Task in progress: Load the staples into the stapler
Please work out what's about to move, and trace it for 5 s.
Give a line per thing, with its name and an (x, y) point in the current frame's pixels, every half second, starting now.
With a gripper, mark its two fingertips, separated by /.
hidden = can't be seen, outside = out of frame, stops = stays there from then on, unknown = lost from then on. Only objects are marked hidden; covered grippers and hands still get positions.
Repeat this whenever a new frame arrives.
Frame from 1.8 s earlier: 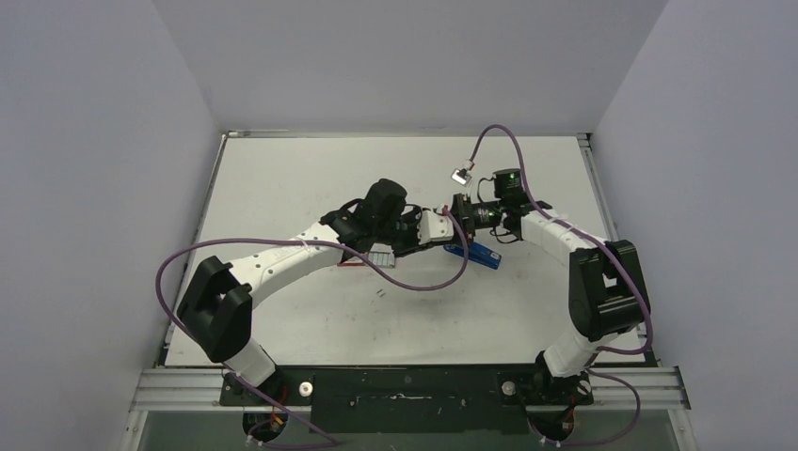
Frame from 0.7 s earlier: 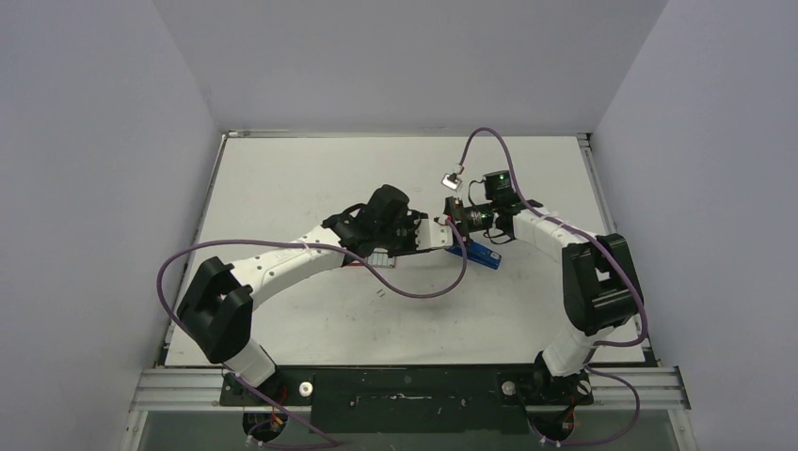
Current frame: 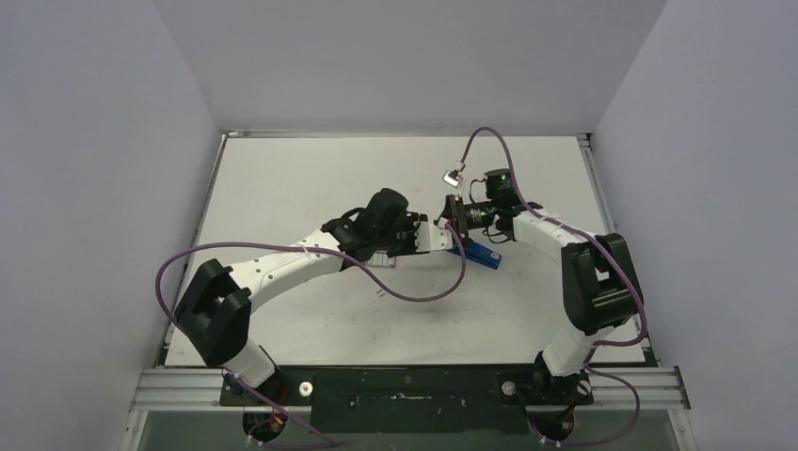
robot's left gripper: (415, 233)/(416, 243) (417, 234)/(418, 244) (419, 250)/(419, 261) (410, 276)/(409, 286) (413, 271)/(413, 284) (415, 264)/(415, 285) (409, 242)/(410, 266) (401, 259)/(402, 280) (406, 260)/(408, 276) (406, 270)/(407, 279) (408, 260)/(409, 267)
robot's right gripper: (421, 244)/(422, 244) (426, 245)/(428, 245) (446, 246)/(453, 240) (457, 260)/(465, 249) (459, 267)/(467, 256) (460, 269)/(468, 257) (458, 273)/(466, 258) (437, 284)/(444, 265) (430, 283)/(439, 266) (429, 283)/(438, 266) (442, 274)/(451, 259)

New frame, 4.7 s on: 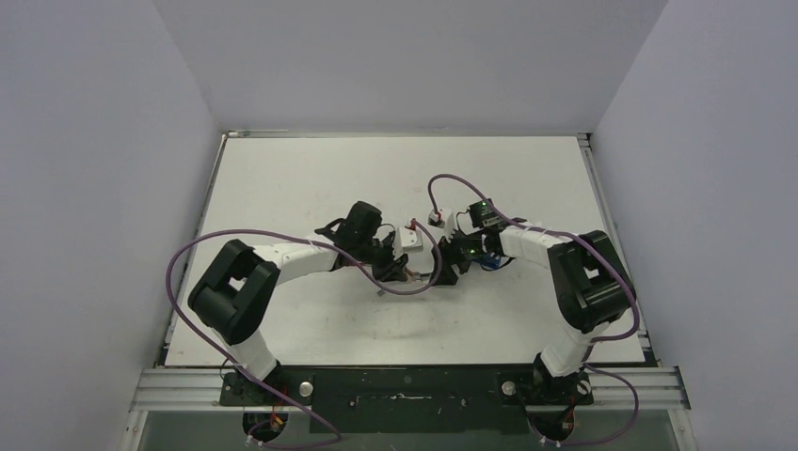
small pink stapler: (418, 275) (425, 256) (421, 270) hidden hidden hidden hidden hidden (412, 247) (402, 228) (402, 223)
robot's left gripper: (406, 271)/(407, 278) (414, 248)/(416, 256) (410, 265)/(412, 272) (394, 281)/(396, 288) (399, 276)/(400, 283) (402, 270)/(403, 278) (404, 268)/(405, 276) (402, 265)/(403, 273) (396, 239)/(397, 247) (387, 222)/(389, 230) (392, 216)/(394, 223)
robot's right gripper: (431, 282)/(439, 265) (451, 266)/(460, 249) (462, 265)/(473, 249) (456, 269)/(465, 253) (448, 276)/(456, 259) (429, 275)/(437, 260) (415, 273)/(422, 260) (417, 266)/(419, 263) (423, 245)/(425, 244) (424, 235)/(426, 234) (432, 227)/(438, 224)

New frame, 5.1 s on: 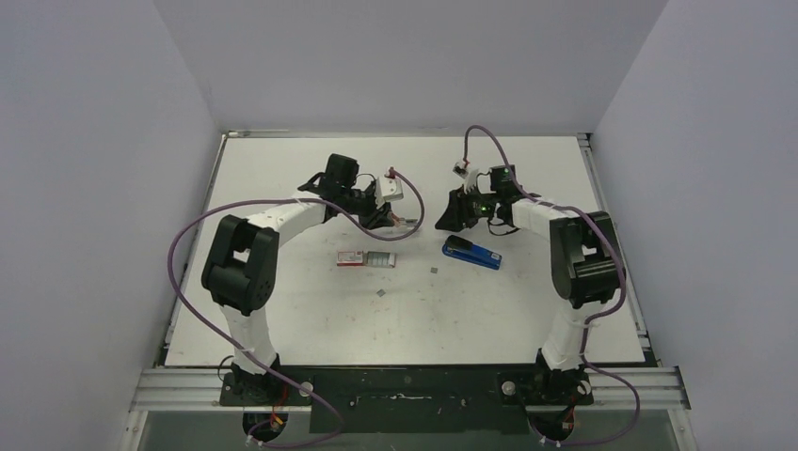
robot's left gripper: (393, 216)/(394, 223) (399, 219)/(400, 226) (397, 226)/(399, 234) (395, 221)/(398, 235) (379, 199)/(386, 220) (368, 199)/(377, 221) (363, 201)/(373, 223) (361, 200)/(371, 222) (376, 205)/(380, 230) (410, 233)/(403, 252) (411, 241)/(406, 251)
robot's right gripper: (436, 226)/(443, 220) (445, 229)/(453, 220) (449, 240)/(456, 230) (450, 248)/(458, 236) (432, 275)/(437, 256) (436, 282)/(441, 262) (434, 273)/(437, 262) (433, 270)/(434, 266) (425, 259)/(426, 256) (413, 248)/(413, 245) (413, 249)/(413, 247)

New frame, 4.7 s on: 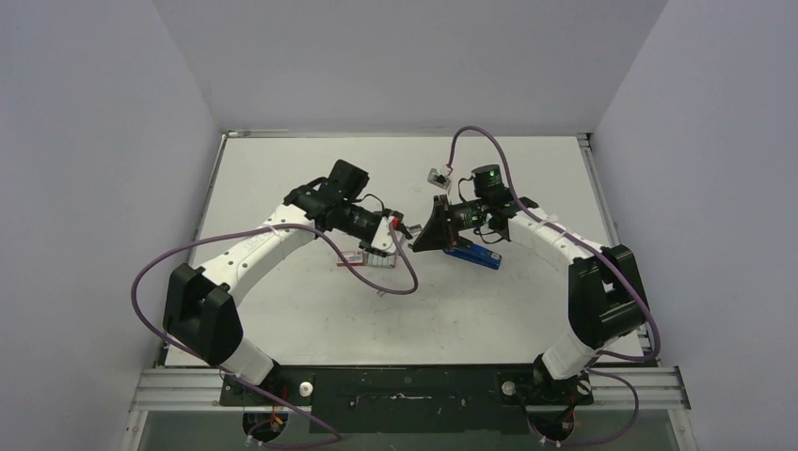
robot's left gripper: (411, 239)/(405, 254) (411, 243)/(407, 252) (413, 246)/(410, 252) (412, 247)/(411, 250) (412, 252)/(412, 255) (409, 236)/(410, 239) (408, 252)/(410, 255) (378, 253)/(385, 268) (315, 231)/(330, 246) (305, 228)/(320, 242) (304, 228)/(319, 242)
robot's right gripper: (413, 248)/(413, 245) (413, 249)/(413, 247) (413, 250)/(413, 247) (413, 250)/(414, 246) (423, 248)/(425, 235) (427, 253)/(429, 238) (436, 255)/(439, 240) (428, 280)/(430, 259) (391, 302)/(385, 274) (385, 299)/(378, 282) (382, 298)/(378, 287)

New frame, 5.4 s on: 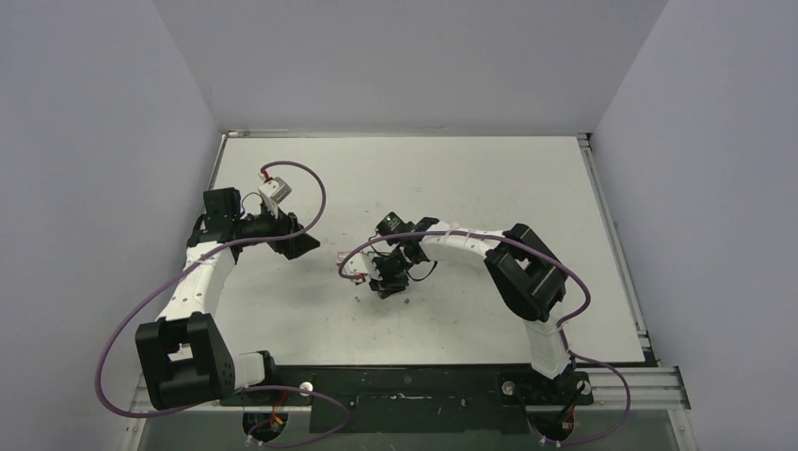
short staple strip: hidden hidden hidden hidden hidden hidden hidden hidden (386, 233) (369, 221) (358, 217)
robot's left gripper: (304, 227)/(319, 242) (327, 229)/(338, 255) (388, 232)/(382, 259) (395, 247)/(390, 260) (396, 249)/(393, 256) (397, 251)/(395, 255) (396, 252)/(395, 254) (394, 250)/(394, 252) (383, 228)/(383, 230) (365, 220)/(365, 221) (354, 216)/(355, 216)
robot's right gripper: (381, 297)/(379, 292) (393, 274)/(393, 269) (392, 255)/(392, 252) (395, 254)/(395, 251) (395, 253)/(395, 251) (396, 254)/(395, 252) (396, 253)/(395, 249) (409, 243)/(409, 235) (425, 233)/(429, 216) (422, 243)/(422, 221) (417, 238)/(416, 226)

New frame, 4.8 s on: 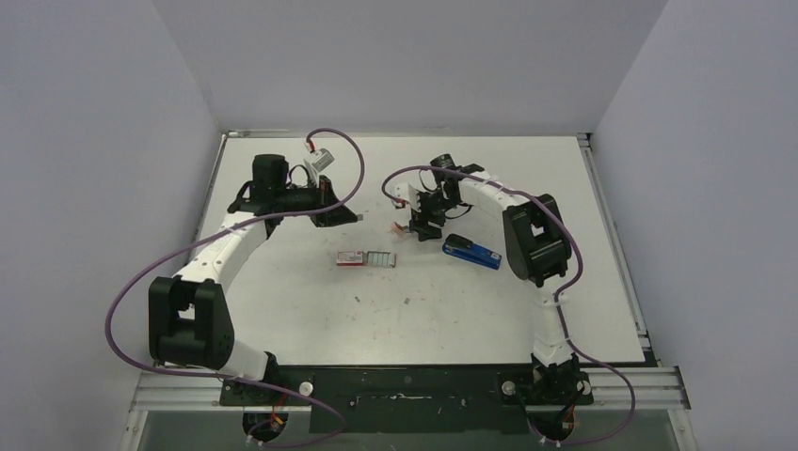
small pink stapler: (408, 230) (408, 250) (414, 268) (422, 277) stops
short staple strip: (360, 217) (354, 218) (355, 220) (369, 230) (400, 246) (433, 250) (440, 247) (443, 245) stops
robot's left gripper: (357, 217)/(357, 217) (350, 216)/(351, 216) (347, 219)/(348, 220) (367, 231)/(368, 232) (398, 240)/(399, 240) (432, 247)/(432, 247) (440, 240)/(441, 239) stops
robot's right gripper: (419, 239)/(417, 219) (417, 248)/(417, 239) (425, 281)/(429, 272) (434, 292)/(439, 282) (443, 287)/(452, 262) (455, 267)/(460, 245) (450, 257)/(453, 239) (449, 252)/(452, 234) (445, 250)/(446, 237) stops

